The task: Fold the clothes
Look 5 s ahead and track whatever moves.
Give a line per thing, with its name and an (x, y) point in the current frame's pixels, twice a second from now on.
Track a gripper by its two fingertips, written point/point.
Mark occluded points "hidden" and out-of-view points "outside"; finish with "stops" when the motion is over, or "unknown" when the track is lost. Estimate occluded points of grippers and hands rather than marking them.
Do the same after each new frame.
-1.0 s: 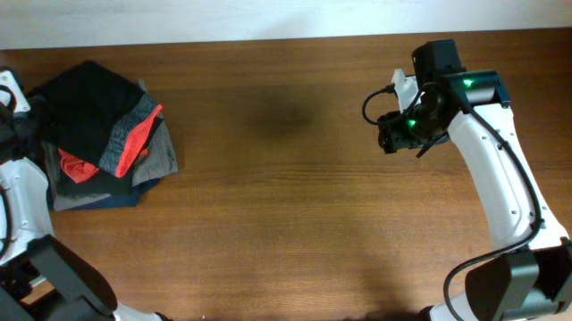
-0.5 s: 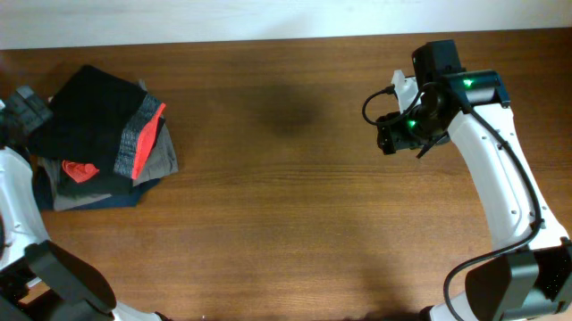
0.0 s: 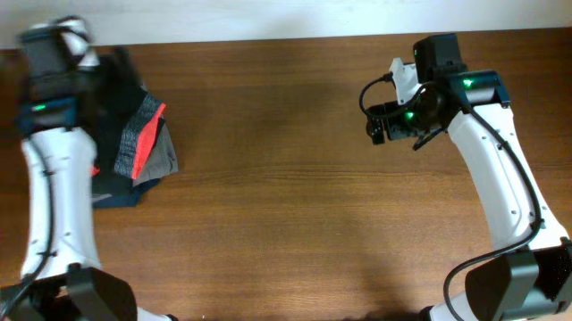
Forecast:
robot's left gripper: (91, 75)/(139, 61) (140, 163)/(187, 152) (145, 189)/(193, 181) (122, 198)/(178, 194) (123, 199)/(178, 194) (124, 202)/(179, 197) (124, 202)/(179, 197) (124, 202)/(179, 197) (124, 202)/(179, 197) (118, 224)/(173, 217) (136, 203)/(187, 200)
robot's right gripper: (368, 128)/(410, 120) (389, 136)/(433, 133) (412, 168)/(464, 161) (412, 213)/(464, 207) (412, 214)/(464, 208) (412, 220)/(464, 213) (400, 193)/(449, 186) (397, 196)/(444, 189) stops

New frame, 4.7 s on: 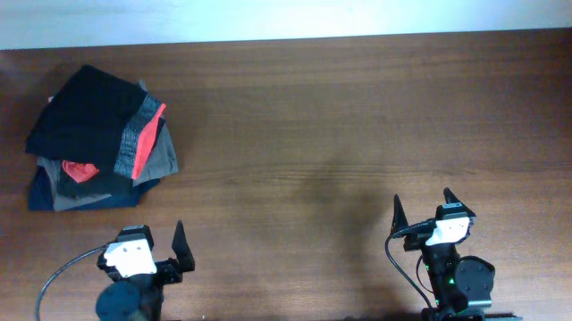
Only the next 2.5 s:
robot's left gripper: (129, 231)/(180, 223) (147, 202)/(197, 203) (154, 202)/(203, 206) stops

